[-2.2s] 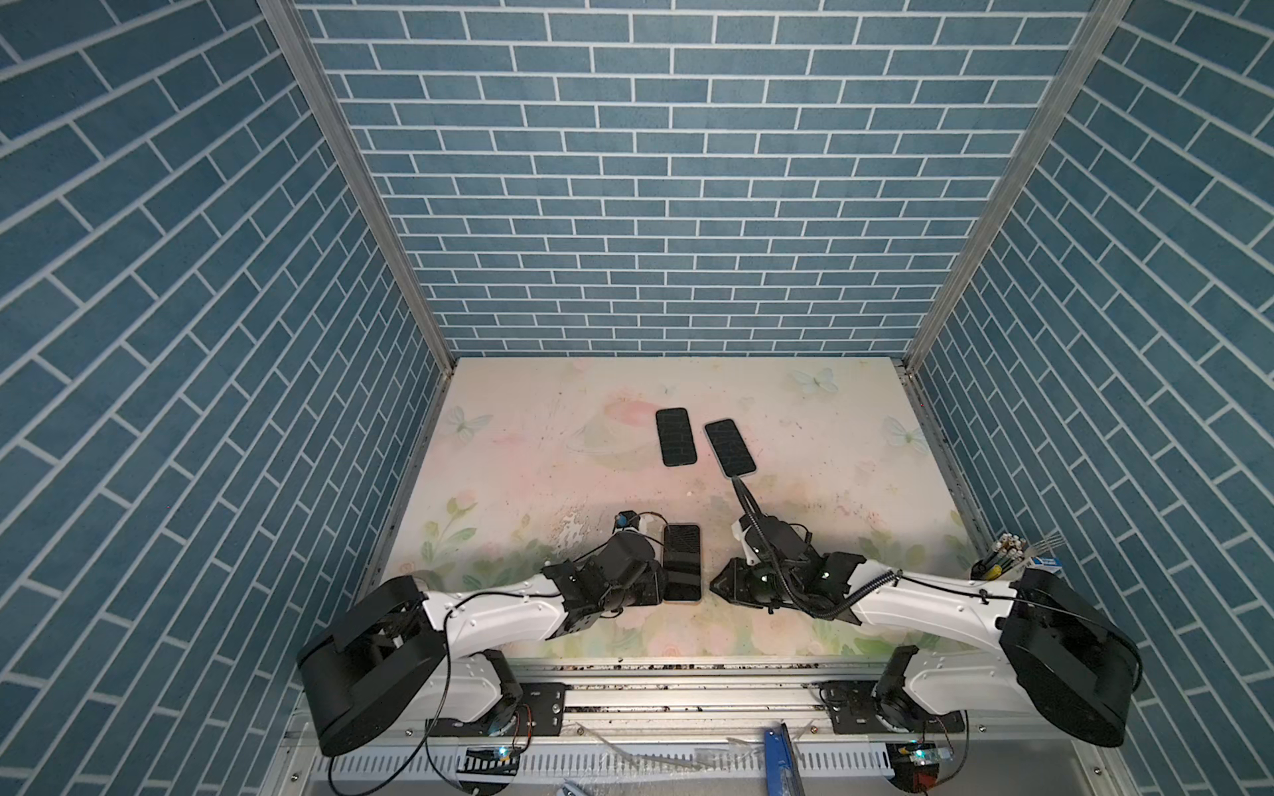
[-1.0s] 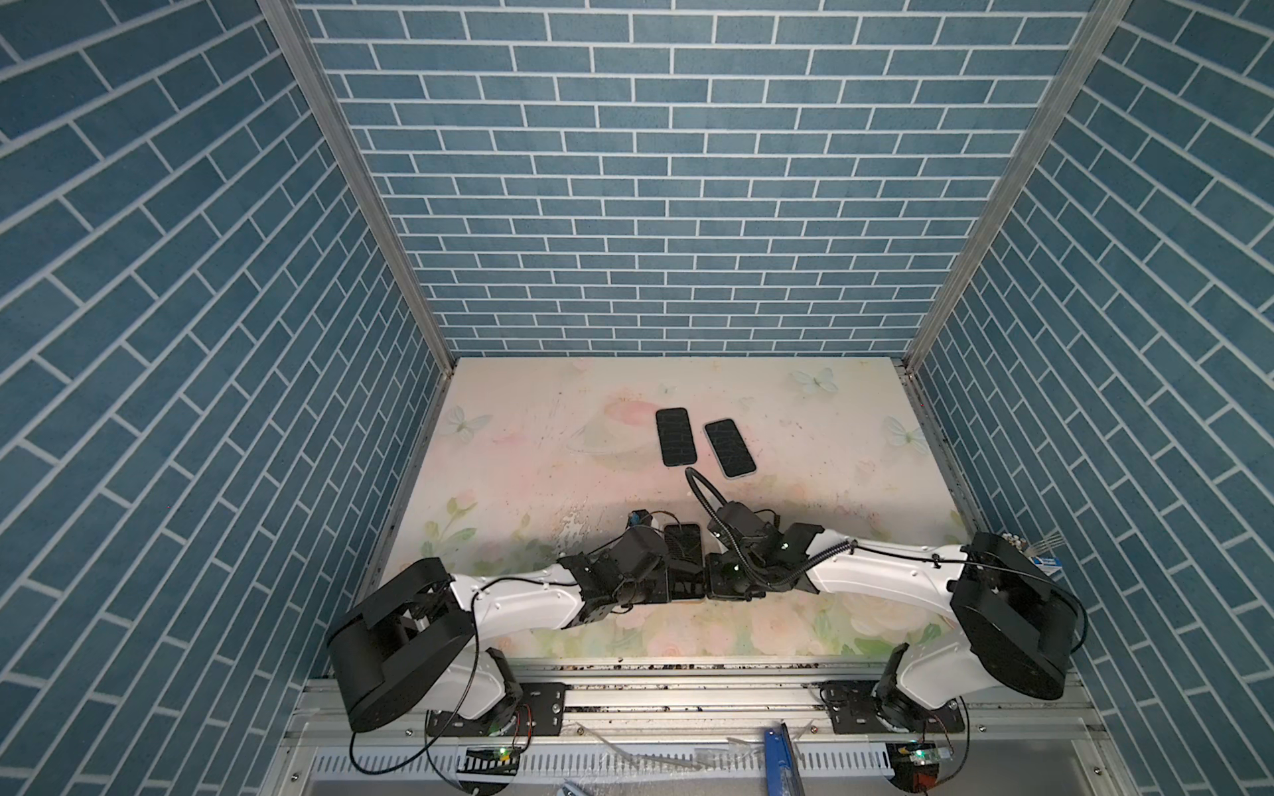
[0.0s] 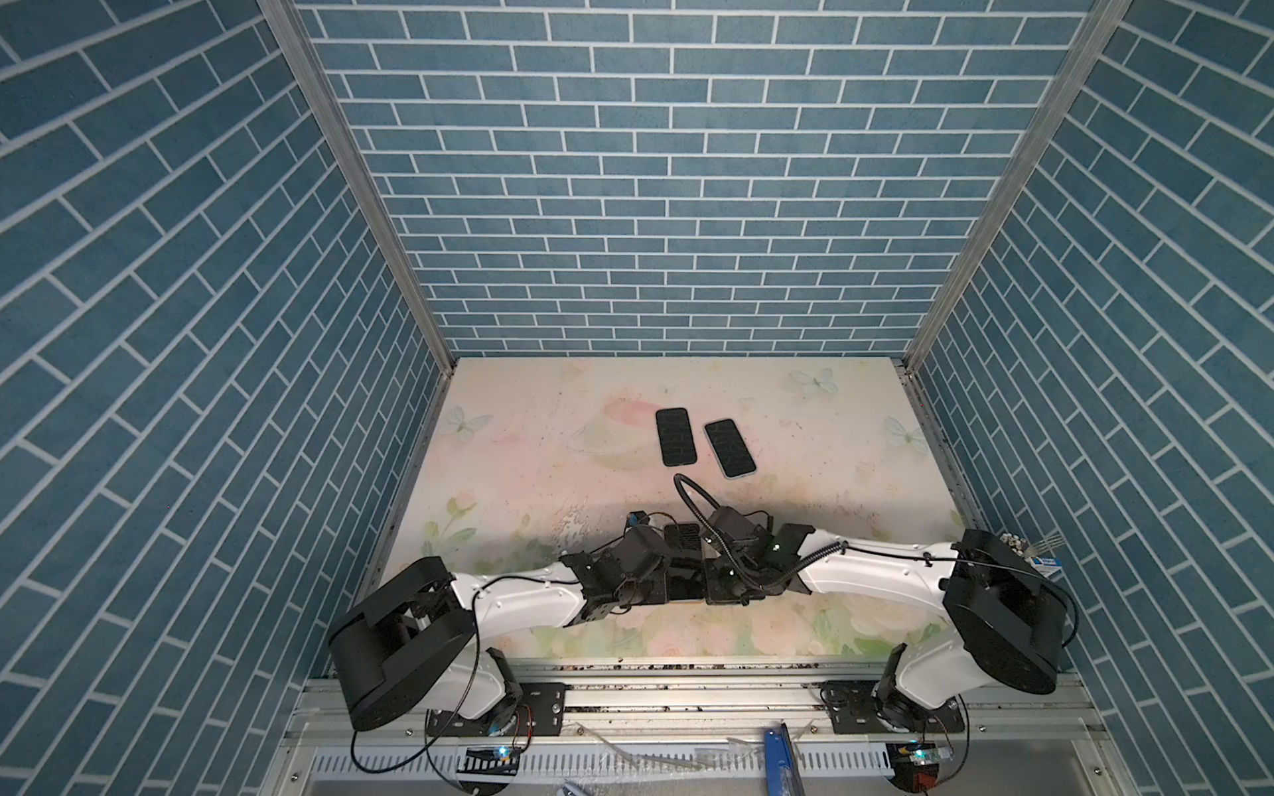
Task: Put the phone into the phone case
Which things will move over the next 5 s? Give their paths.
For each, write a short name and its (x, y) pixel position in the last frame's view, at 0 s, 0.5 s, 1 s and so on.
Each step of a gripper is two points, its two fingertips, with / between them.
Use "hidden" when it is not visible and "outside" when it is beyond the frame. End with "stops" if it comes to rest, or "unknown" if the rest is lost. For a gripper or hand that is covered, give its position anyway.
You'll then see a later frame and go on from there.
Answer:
robot's left gripper: (662, 581)/(666, 581) (663, 580)/(668, 579) (662, 579)/(667, 579) (661, 580)/(665, 580) (655, 577)/(668, 576) (674, 581)/(687, 581) (652, 573)/(666, 573) (624, 568)/(638, 566) stops
robot's right gripper: (704, 594)/(709, 594) (700, 593)/(705, 592) (698, 594)/(702, 593) (688, 596)/(688, 596) (696, 582)/(716, 580) (717, 592)/(754, 599) (700, 573)/(725, 574) (689, 588)/(713, 581) (686, 596)/(711, 588) (671, 599)/(715, 581) (676, 595)/(723, 578)

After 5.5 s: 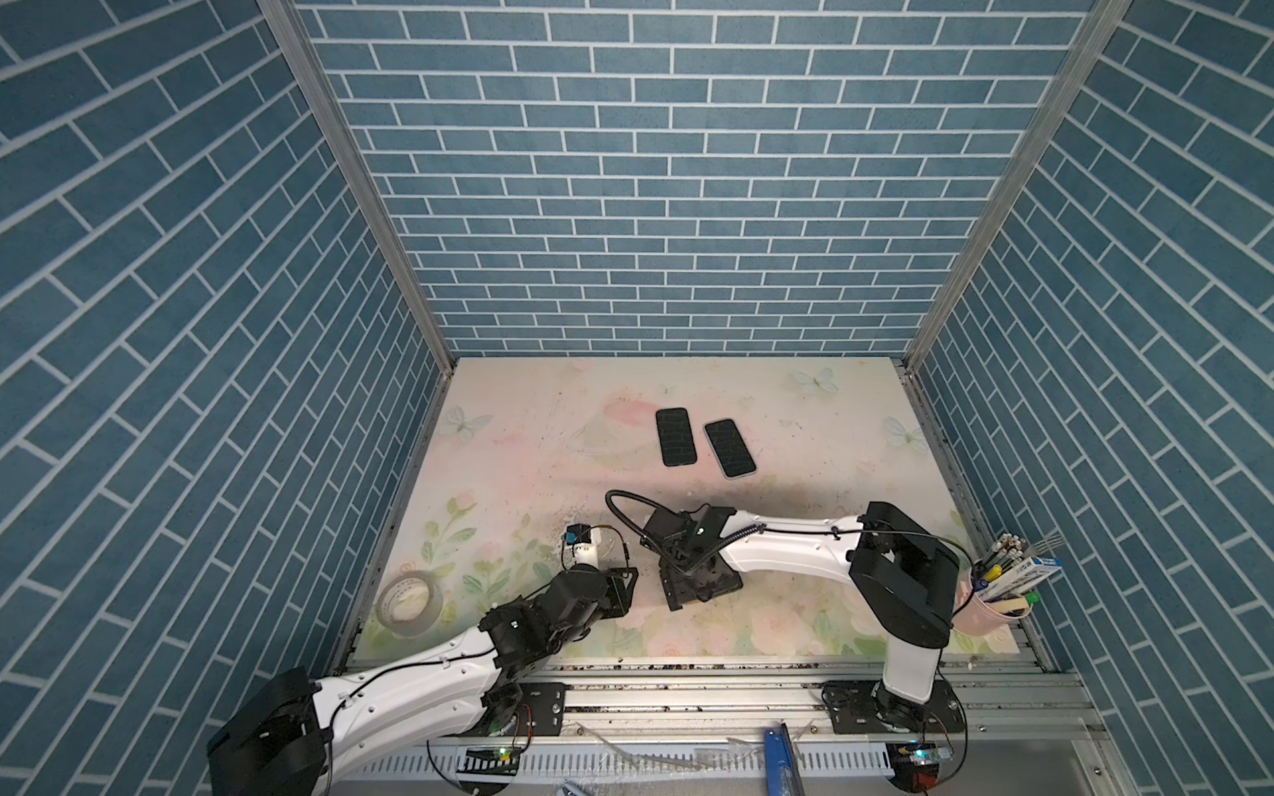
black phone in case: (691, 561) (736, 551) (782, 507) (782, 447) (776, 436) stops
robot's left gripper: (622, 574)/(637, 572) (622, 574)/(637, 572) (621, 575)/(637, 573) (622, 575)/(637, 572) (624, 569)/(639, 567) (612, 571)/(647, 565) (606, 562)/(646, 558) (537, 506)/(591, 502) (474, 505)/(530, 499) (486, 488)/(537, 490) (494, 485)/(543, 484)
robot's right gripper: (677, 598)/(718, 585) (706, 585)/(745, 578) (769, 536)/(808, 542) (761, 468)/(796, 468) (766, 453)/(801, 448) (772, 461)/(810, 458) (830, 467)/(884, 467) (855, 488)/(912, 492) (847, 504)/(901, 506) (835, 487)/(886, 486) (842, 467)/(893, 469)

